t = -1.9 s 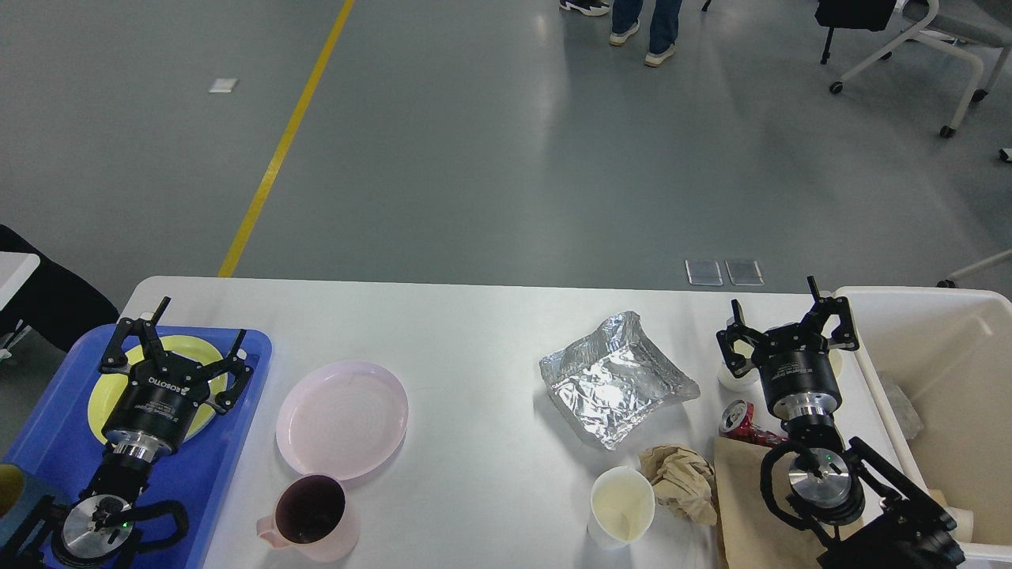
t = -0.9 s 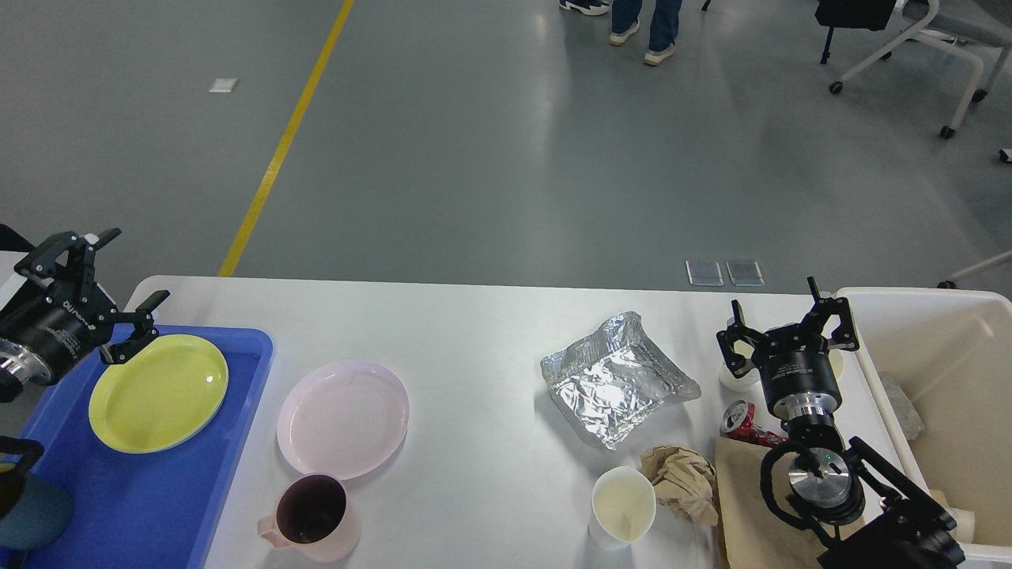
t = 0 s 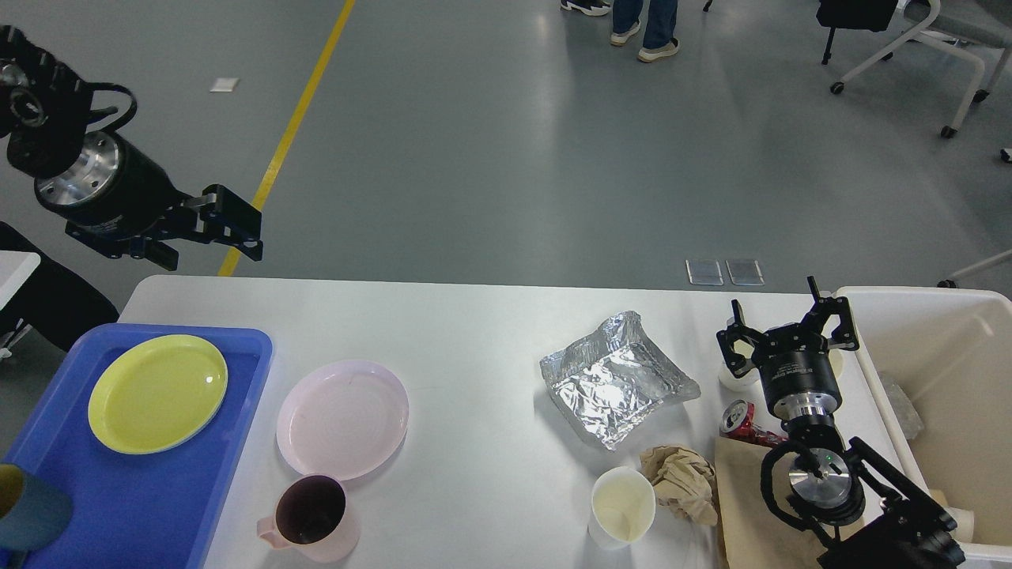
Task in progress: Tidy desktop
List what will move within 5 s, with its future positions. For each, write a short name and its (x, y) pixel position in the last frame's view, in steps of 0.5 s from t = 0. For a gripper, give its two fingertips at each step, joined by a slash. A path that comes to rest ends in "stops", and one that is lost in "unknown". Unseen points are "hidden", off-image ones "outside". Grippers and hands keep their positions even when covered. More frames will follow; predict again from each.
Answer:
pink mug: (313, 518) (313, 518) (313, 518) (313, 518) (313, 518) (313, 518) (313, 518) (322, 511) (303, 487) (282, 402) (208, 366)
robot's left gripper: (239, 245)/(163, 258) (321, 264)/(222, 271) (305, 252)/(196, 262) (306, 415)/(223, 432) (287, 471)/(216, 478) (308, 490)/(244, 492) (316, 508)/(278, 508) (302, 507)/(302, 507) (282, 493)/(282, 493) (245, 385)/(245, 385) (164, 364)/(164, 364)

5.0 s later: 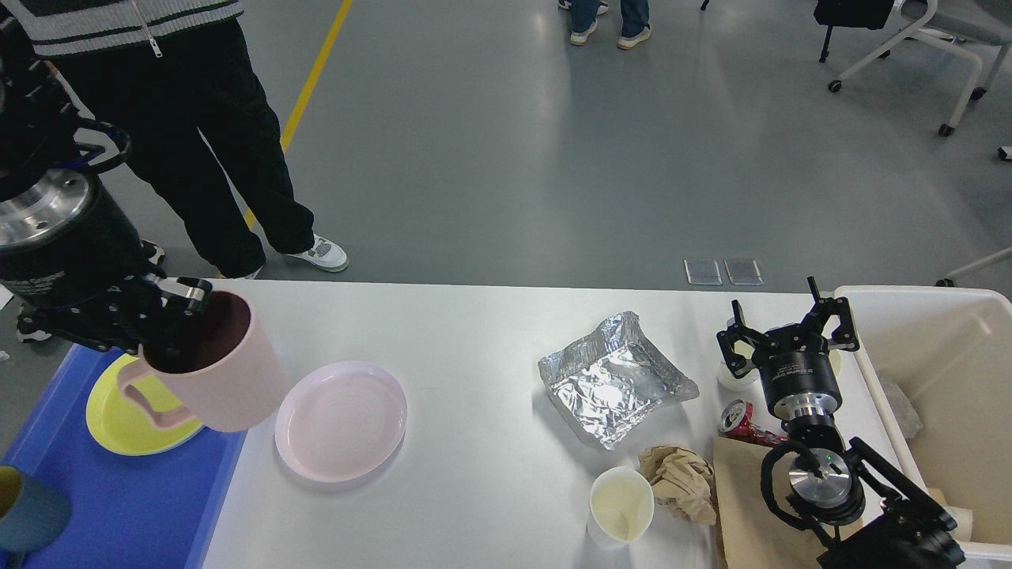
pink mug: (210, 362) (158, 433) (115, 486) (118, 494) (122, 502) (133, 508) stops
robot's left gripper: (174, 363)/(174, 363) (63, 442)/(63, 442) (82, 496)/(82, 496) (83, 504)/(83, 504) (98, 509)/(76, 516) (128, 500)/(52, 532) (89, 470)/(1, 495) (179, 282)/(79, 297) (314, 260)/(209, 277) (289, 307)/(207, 340) (310, 382)/(260, 428)

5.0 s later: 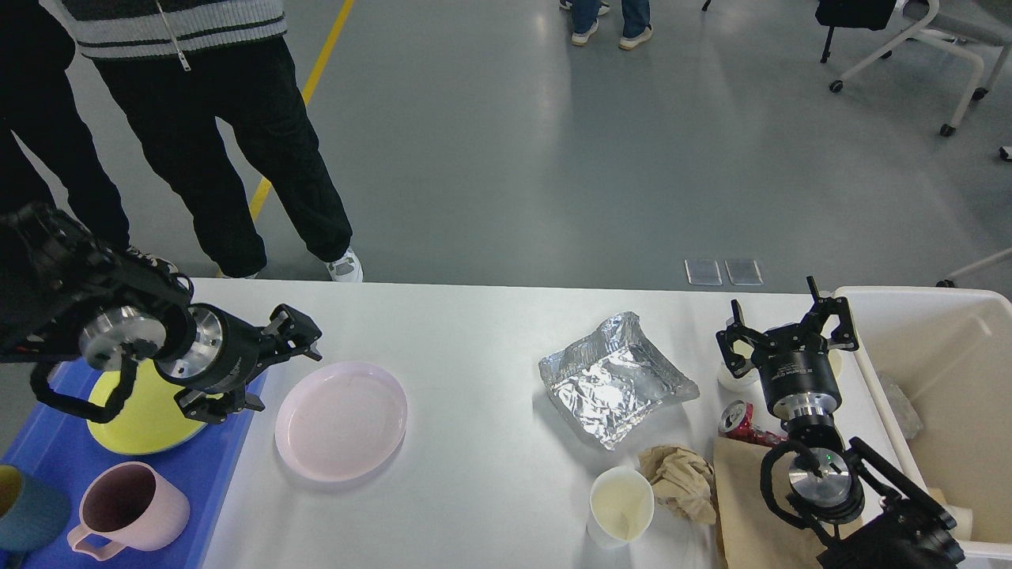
pink plate: (342, 420) (342, 420) (342, 420) (342, 420) (349, 420) (345, 404) (342, 379) (355, 334) (249, 306) (79, 321) (47, 369)
robot's left gripper: (311, 369)/(259, 414) (309, 437)/(266, 485) (303, 436)/(273, 477) (304, 452)/(289, 473) (299, 469)/(299, 469) (304, 473)/(304, 473) (275, 421)/(275, 421) (282, 347)/(282, 347) (191, 324)/(191, 324) outside outside

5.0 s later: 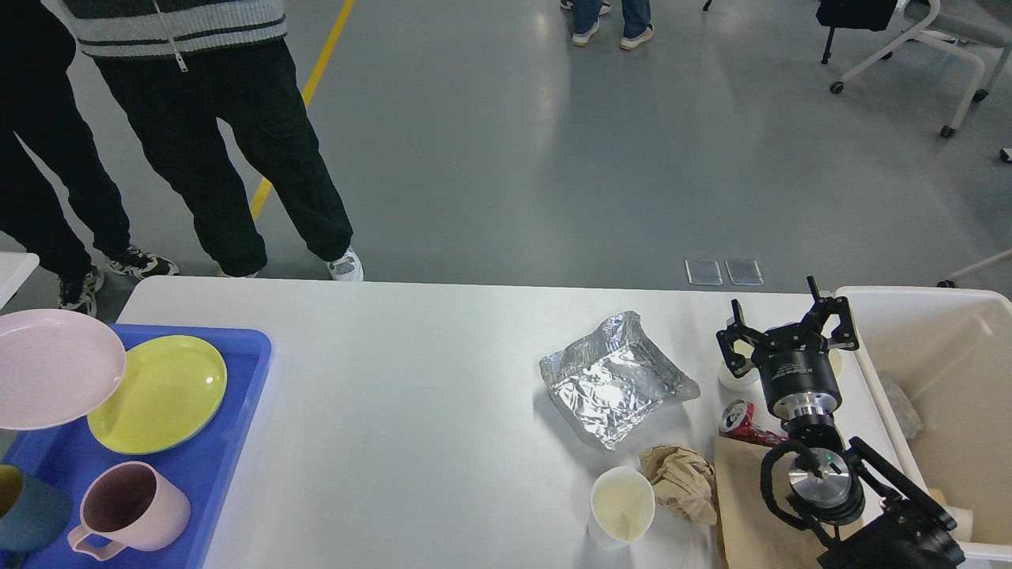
pink plate: (43, 368) (118, 383) (138, 383) (147, 386) (154, 391) stops
robot's left gripper: outside (49, 427)/(49, 427) (61, 427)/(61, 427) (86, 412)/(58, 438) (93, 397)/(37, 448) (102, 336)/(45, 389) (113, 233)/(57, 288) (195, 90)/(174, 162) (212, 58)/(257, 127) (192, 172)/(254, 221) (121, 179)/(198, 220)

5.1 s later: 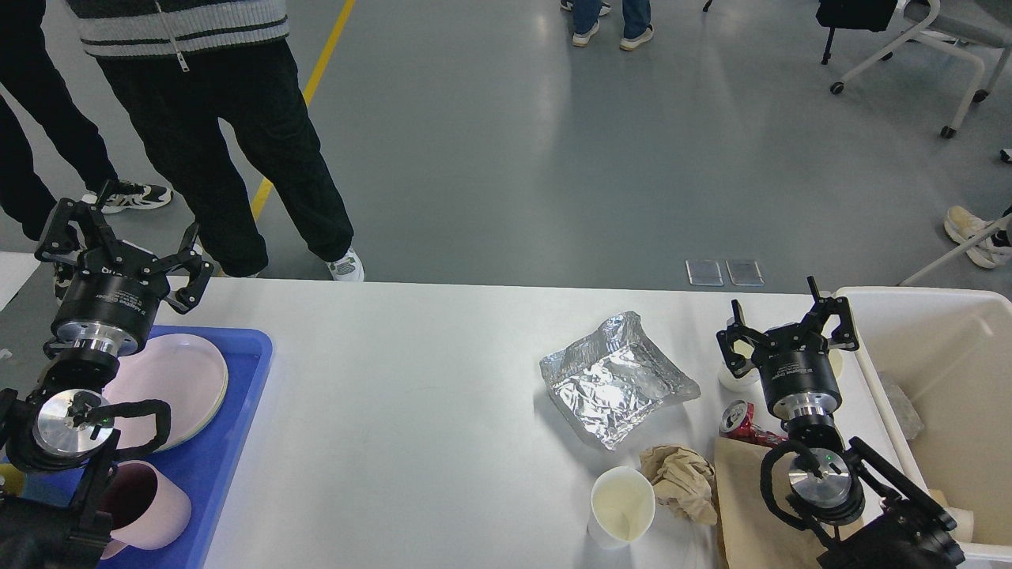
robot's left gripper: (116, 185)/(193, 224) (160, 206)/(231, 239) (203, 257)/(268, 284) (226, 254)/(291, 278) (223, 252)/(289, 273) (214, 250)/(282, 269) stops
robot's right gripper: (803, 273)/(735, 295) (803, 273)/(735, 295) (803, 273)/(735, 295) (803, 273)/(735, 295) (804, 273)/(735, 295) (804, 273)/(735, 295) (803, 273)/(735, 295) (803, 273)/(735, 295) (838, 249)/(764, 269) (862, 247)/(786, 265) (856, 251)/(781, 269)

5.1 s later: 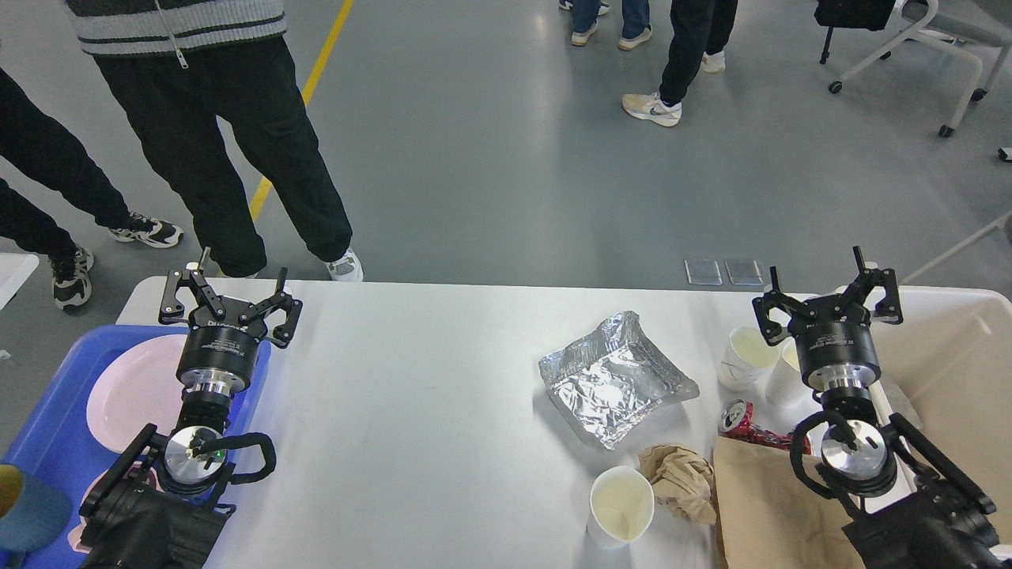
robot's right gripper: (849, 243)/(775, 262) (811, 190)/(759, 241) (718, 187)/(745, 236) (638, 271)/(706, 300) (749, 330)/(851, 329) (764, 359)/(866, 364) (826, 464)/(920, 478) (798, 515)/(875, 533) (821, 557)/(855, 565) outside outside

